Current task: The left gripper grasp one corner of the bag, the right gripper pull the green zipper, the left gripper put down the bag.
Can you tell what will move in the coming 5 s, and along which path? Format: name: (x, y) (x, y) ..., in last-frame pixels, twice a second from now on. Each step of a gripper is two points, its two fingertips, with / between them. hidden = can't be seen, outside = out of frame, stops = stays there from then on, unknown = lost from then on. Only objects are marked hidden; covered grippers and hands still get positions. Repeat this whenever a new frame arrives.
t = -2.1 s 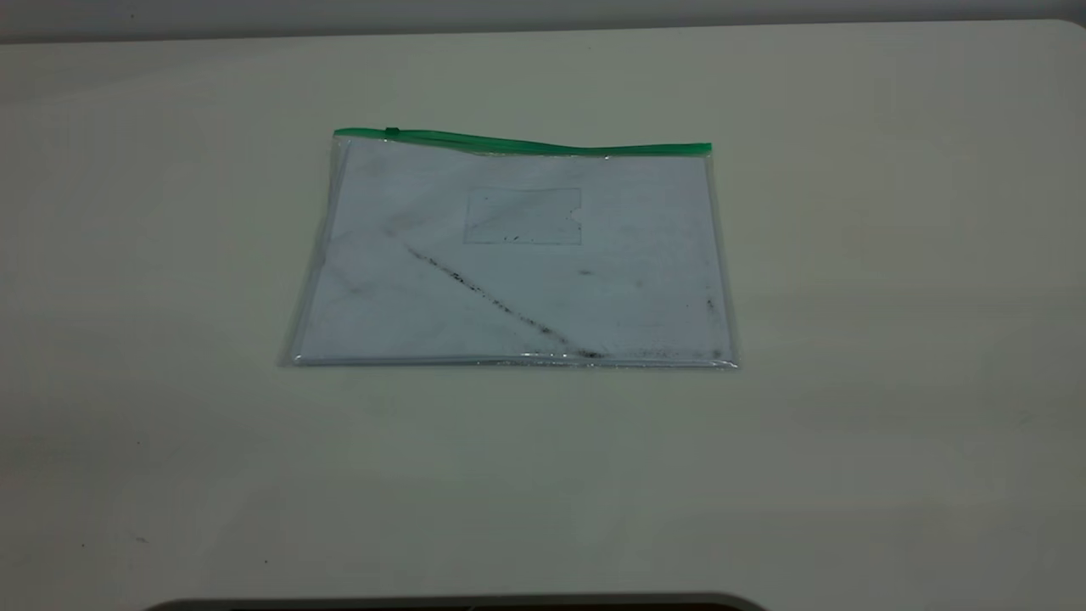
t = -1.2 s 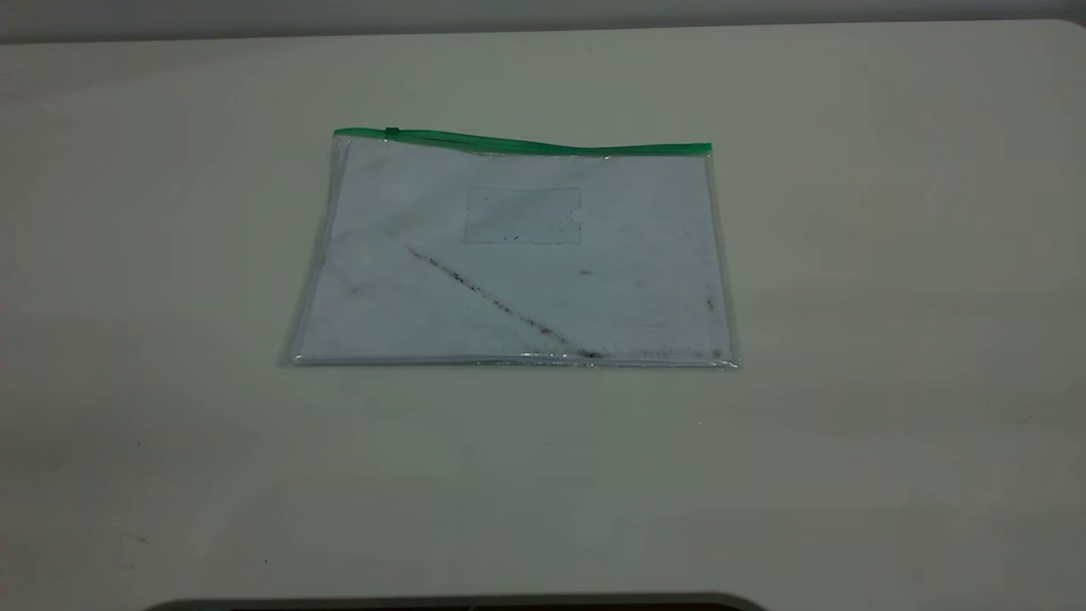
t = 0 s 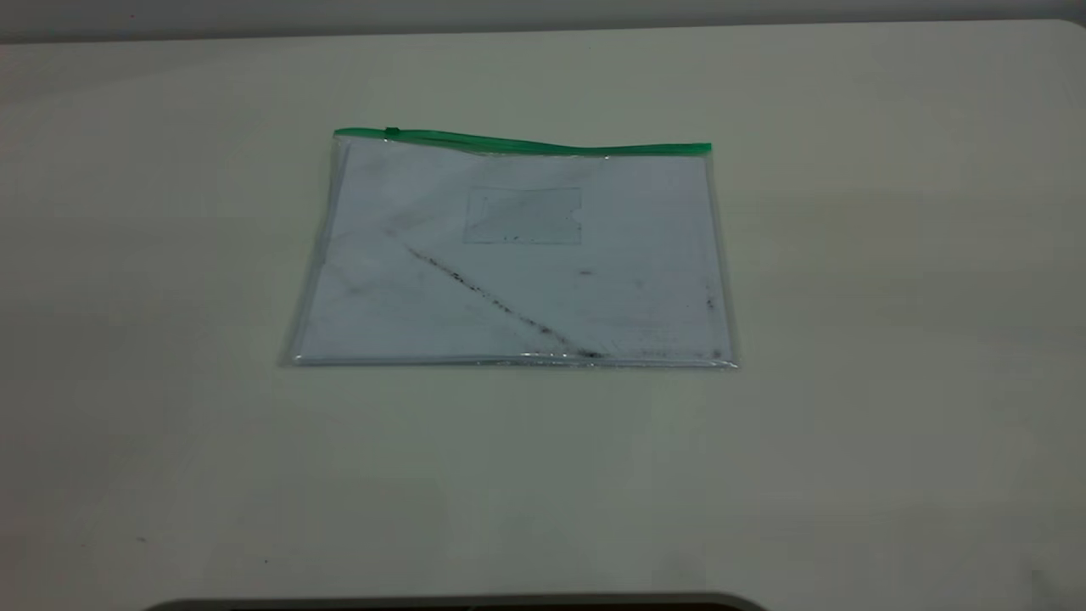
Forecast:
clear plastic bag with green zipper: (518, 253) (518, 253) (518, 253) (518, 253) (518, 253) (530, 250) (549, 243) (569, 239) (588, 249) (604, 265) (608, 268)
robot's left gripper: outside outside (44, 35)/(121, 41) (258, 98)/(306, 98) (326, 155)/(365, 152) (361, 165)/(390, 158) (394, 125)/(397, 125) (479, 101)/(479, 104) (496, 106)/(496, 109) (522, 114)/(521, 117) (526, 114)/(525, 118)
robot's right gripper: outside outside outside outside/(729, 2) (688, 3)/(728, 6) (690, 6)/(730, 9) (661, 15)/(695, 7) (598, 37)/(617, 16) (556, 47)/(573, 25) (532, 50)/(551, 27) (537, 76)/(550, 61)

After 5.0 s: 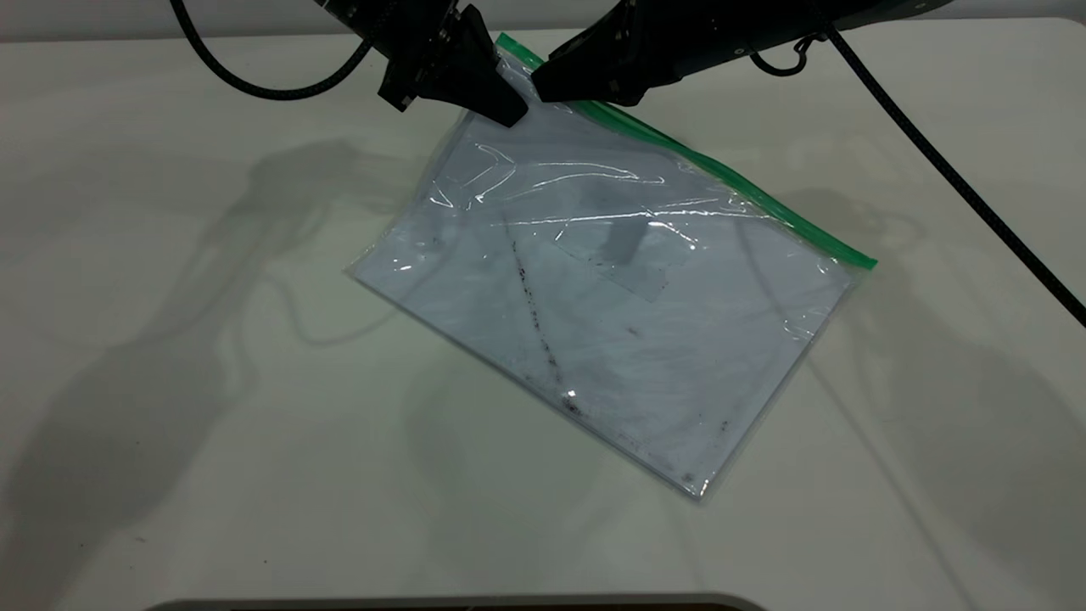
clear plastic bag with green zipper: (608, 268) (608, 268) (592, 257) (566, 239) (555, 218) (550, 211) (542, 218) (540, 228) (557, 248) (570, 265) (570, 265)
robot's left gripper: (526, 115)/(525, 118) (526, 113)/(525, 117) (520, 98)/(519, 102) (499, 73)/(498, 77) (481, 41)/(481, 44) (484, 32)/(484, 36) (484, 34)/(484, 37) (450, 99)/(454, 105) (411, 23)/(429, 41) outside outside
robot's right gripper: (536, 77)/(550, 60) (543, 81)/(544, 79) (550, 76)/(551, 75) (583, 100)/(585, 98) (680, 149)/(681, 147) (774, 196)/(775, 195) (802, 203)/(803, 202) (803, 39)/(818, 21) outside outside outside

